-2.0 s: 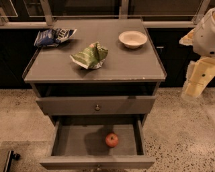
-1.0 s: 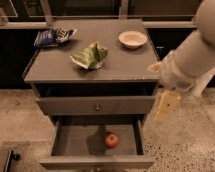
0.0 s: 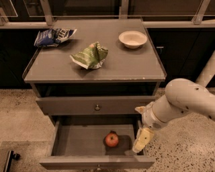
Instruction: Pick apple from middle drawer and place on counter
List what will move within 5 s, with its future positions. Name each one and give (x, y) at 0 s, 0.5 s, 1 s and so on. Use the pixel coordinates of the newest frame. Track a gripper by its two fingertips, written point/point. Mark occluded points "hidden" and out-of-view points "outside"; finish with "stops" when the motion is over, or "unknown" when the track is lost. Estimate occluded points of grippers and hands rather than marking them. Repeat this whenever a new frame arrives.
robot gripper: (135, 109)/(135, 151) (131, 117)/(130, 159) (127, 124)/(123, 164) (126, 123)/(118, 159) (125, 123)/(116, 157) (120, 124)/(111, 155) (115, 123)/(105, 153) (110, 125)/(101, 153) (110, 124)/(101, 152) (109, 125)/(101, 149) (107, 128)/(101, 145)

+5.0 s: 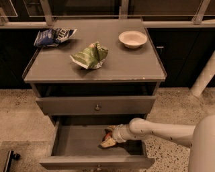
red apple: (111, 139) (111, 139) (111, 140) (112, 139) (117, 139) (124, 141) (126, 141) (129, 135) (131, 124) (132, 114) (133, 110)
robot gripper: (107, 128)/(101, 145) (106, 130)/(101, 144) (105, 131)/(101, 144) (105, 130)/(103, 141) (110, 131)/(109, 142) (116, 131)/(117, 145) (118, 132)/(120, 146) (120, 126)/(122, 142) (120, 115)/(122, 133) (119, 106)/(122, 125) (120, 101)/(123, 121)

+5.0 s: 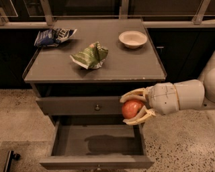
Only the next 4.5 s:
red apple: (133, 110) (135, 93) (128, 65) (126, 63) (124, 58) (127, 58) (130, 58) stops
robot gripper: (120, 101)/(123, 121) (120, 85)/(124, 107) (113, 56)/(118, 78) (112, 55)/(117, 75) (111, 51)/(116, 69) (115, 50)/(120, 67) (118, 51)/(122, 65) (120, 52)/(123, 65) (120, 52)/(123, 66) (119, 50)/(122, 64)

